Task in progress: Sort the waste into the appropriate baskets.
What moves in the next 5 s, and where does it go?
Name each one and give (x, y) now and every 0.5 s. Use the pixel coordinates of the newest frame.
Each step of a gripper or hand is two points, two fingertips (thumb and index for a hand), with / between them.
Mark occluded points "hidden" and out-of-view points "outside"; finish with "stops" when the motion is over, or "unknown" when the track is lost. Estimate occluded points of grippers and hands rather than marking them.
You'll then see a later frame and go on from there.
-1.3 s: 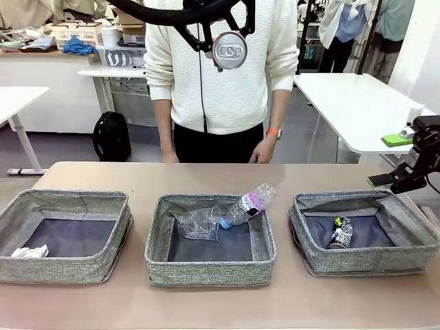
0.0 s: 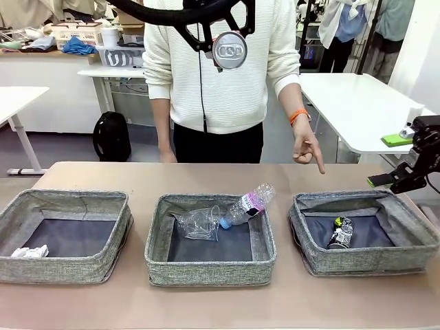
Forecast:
crushed red soda can: (230, 50) (237, 59) (302, 148) (315, 162) (329, 175) (335, 192) (329, 214) stops
crushed black and silver can: (340, 234) (340, 234) (340, 234) (340, 234) (340, 234) (344, 235) (355, 237) stops
hand on the left: (176, 170)/(172, 181) (176, 170)/(172, 181) (176, 170)/(172, 181) (176, 170)/(172, 181) (176, 170)/(172, 181) (176, 170)/(172, 181) (176, 170)/(172, 181) (167, 171)/(163, 182) (163, 169)/(159, 181) (164, 168)/(160, 180) (172, 172)/(168, 183)
hand on the right: (295, 159)/(323, 173) (298, 160)/(327, 174) (298, 160)/(327, 176) (298, 161)/(327, 176) (298, 161)/(327, 176) (298, 161)/(326, 175) (296, 160)/(322, 173) (261, 168)/(271, 179) (246, 169)/(249, 180) (245, 168)/(249, 179) (252, 170)/(255, 181)
robot's left gripper: (239, 64)/(224, 69) (244, 69)/(230, 74) (314, 144)/(300, 146) (342, 161)/(331, 164) (359, 164)/(336, 170) (361, 162)/(331, 169) (367, 158)/(327, 167) (317, 140)/(277, 154) (174, 108)/(150, 143) (53, 109)/(56, 154) (26, 98)/(38, 144)
robot's right gripper: (371, 181)/(383, 142) (377, 184)/(387, 146) outside outside outside outside outside (417, 197)/(422, 165) (329, 176)/(332, 143) (320, 169)/(323, 133) (346, 147)/(355, 106)

